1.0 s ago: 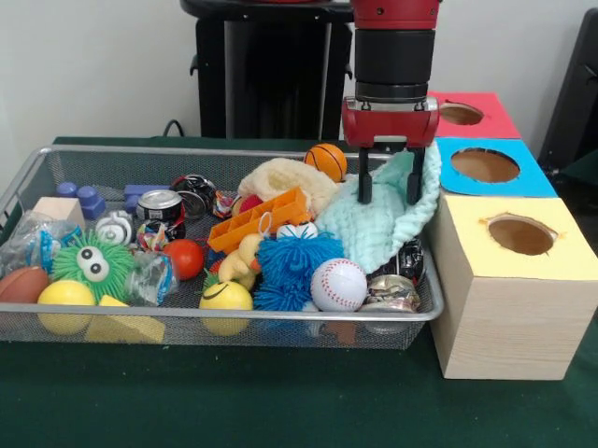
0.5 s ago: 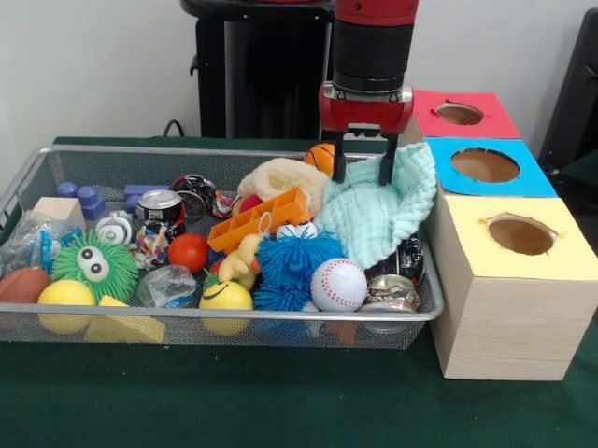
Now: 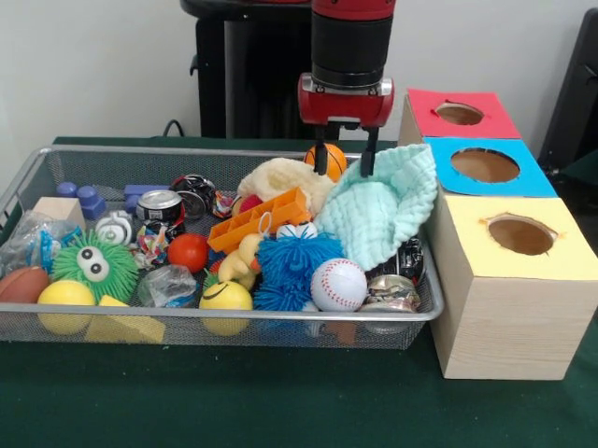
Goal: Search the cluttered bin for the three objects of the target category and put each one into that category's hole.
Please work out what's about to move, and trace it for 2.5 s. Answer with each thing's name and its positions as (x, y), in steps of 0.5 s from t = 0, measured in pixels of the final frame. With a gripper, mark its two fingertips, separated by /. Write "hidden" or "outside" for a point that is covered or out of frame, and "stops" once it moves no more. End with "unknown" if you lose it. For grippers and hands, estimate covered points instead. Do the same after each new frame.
gripper: (356, 174)/(323, 173) (378, 185)/(341, 185) (378, 186)/(338, 187) (327, 197)/(286, 197) (278, 220)/(238, 222) (260, 240)/(221, 242)

